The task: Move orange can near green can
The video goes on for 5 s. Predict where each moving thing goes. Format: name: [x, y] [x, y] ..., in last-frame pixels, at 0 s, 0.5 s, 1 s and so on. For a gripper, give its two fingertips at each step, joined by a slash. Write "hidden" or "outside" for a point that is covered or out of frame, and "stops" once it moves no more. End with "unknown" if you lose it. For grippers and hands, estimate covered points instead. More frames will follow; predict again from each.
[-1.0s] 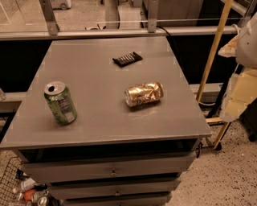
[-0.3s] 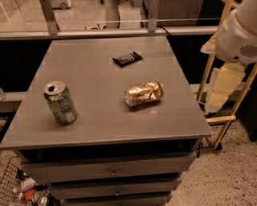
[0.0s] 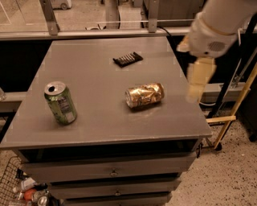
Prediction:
orange can: [145, 95] [143, 93] [143, 93] [143, 93] [142, 92] [140, 86] [132, 83] [119, 85] [101, 85] [92, 88] [88, 91]
robot gripper: [192, 101]/[178, 49] [171, 99]/[154, 55] [161, 104]/[146, 68] [155, 107]/[143, 79] [151, 102]/[144, 82] [148, 95]/[143, 80] [140, 92]/[135, 77] [128, 93]/[122, 78] [110, 93]/[104, 78] [102, 94]/[95, 79] [98, 97]/[91, 82]

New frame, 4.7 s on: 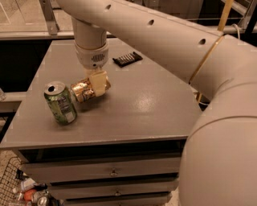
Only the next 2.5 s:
orange can: [90, 89] [87, 92] [86, 93] stops
robot gripper: [100, 95]/[93, 80] [97, 98]/[90, 83] [96, 99]/[88, 83] [96, 100]/[87, 81] [101, 102]/[88, 75] [108, 104]/[91, 67]

